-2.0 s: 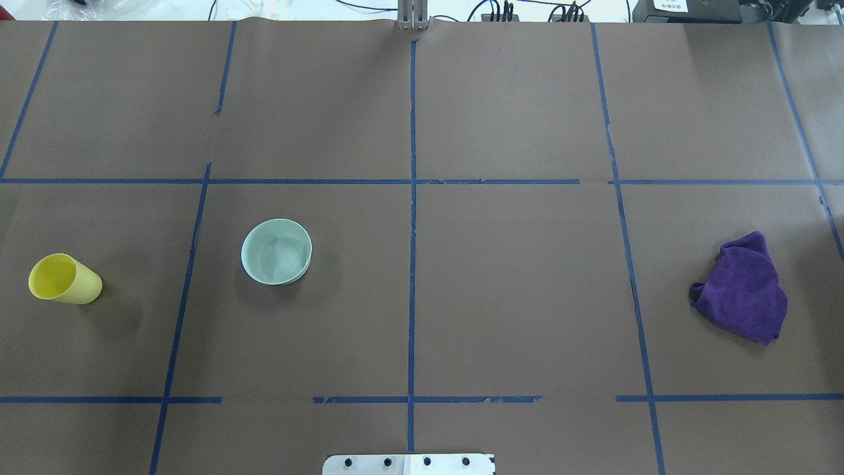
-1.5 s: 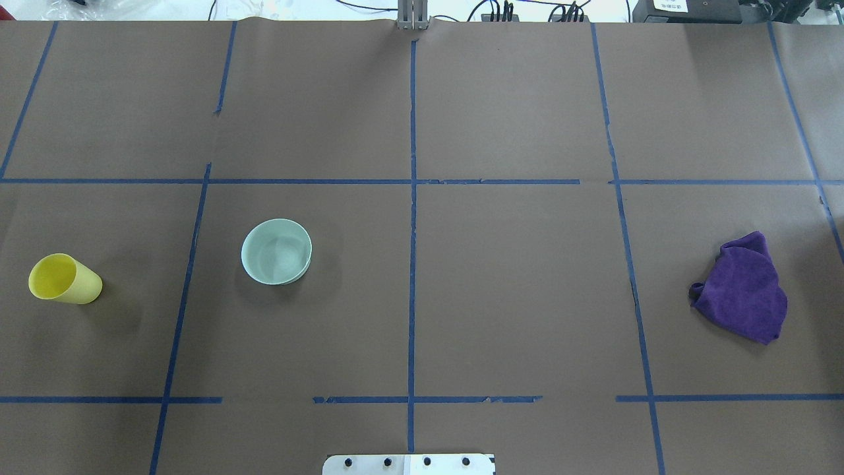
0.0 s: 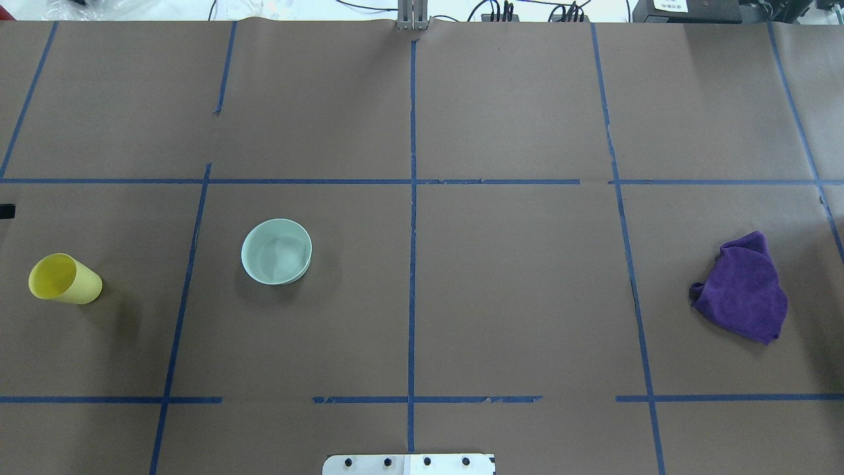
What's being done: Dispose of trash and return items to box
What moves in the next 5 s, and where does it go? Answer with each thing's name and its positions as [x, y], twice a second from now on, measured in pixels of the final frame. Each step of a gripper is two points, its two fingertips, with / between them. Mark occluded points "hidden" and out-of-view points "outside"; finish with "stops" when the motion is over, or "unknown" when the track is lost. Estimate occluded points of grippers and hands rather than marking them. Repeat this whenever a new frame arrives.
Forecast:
yellow cup: [65, 278] [65, 278] [65, 278] [65, 278] [43, 277] [22, 276] hidden hidden hidden hidden hidden
robot's left gripper: outside/[11, 209] [25, 233]/[54, 237] [29, 252]/[57, 257] [28, 267]/[48, 271] [41, 271]/[42, 271] outside outside outside outside outside outside

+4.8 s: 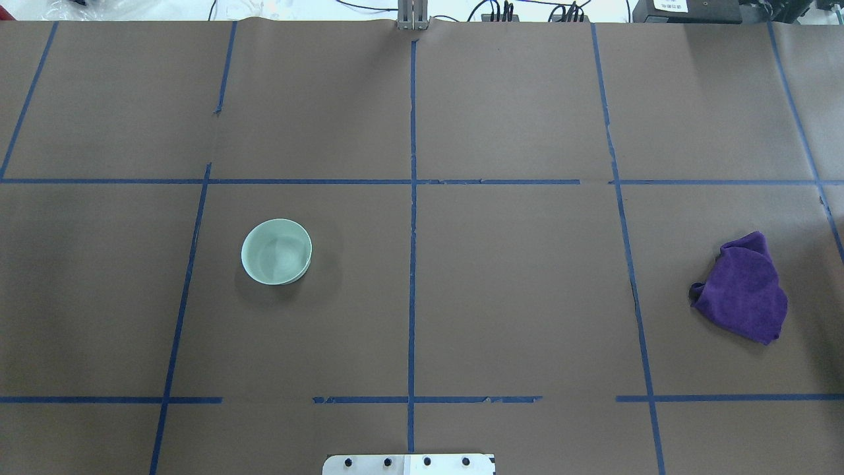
purple cloth: [742, 290] [742, 290] [742, 290] [742, 290] [742, 290] [742, 290] [740, 290] [741, 284] [770, 254] [836, 248] hidden
robot's right gripper: outside outside outside [804, 203]/outside [773, 265]/[819, 246] [746, 262]/[785, 244] [751, 271]/[775, 260] [754, 269]/[756, 268] [810, 235]/[812, 234] outside outside

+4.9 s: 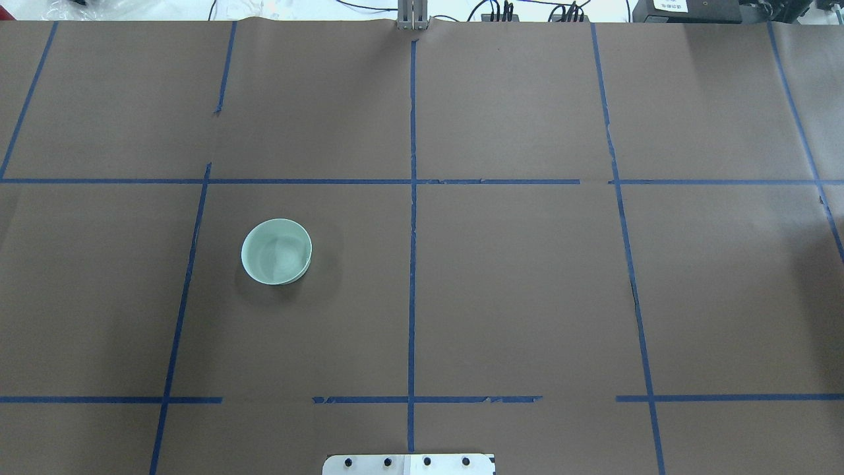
pale green bowl: [277, 252] [277, 252] [277, 252] [277, 252] [278, 251] [280, 249] [282, 247] [283, 247] [285, 249] [173, 204] [25, 152]
robot's left gripper: outside outside outside [68, 180]/[116, 181] [219, 233]/[241, 224] [243, 251]/[264, 243] [242, 255]/[262, 247] [244, 263]/[264, 257] [257, 257]/[259, 257] [164, 191]/[166, 191] outside

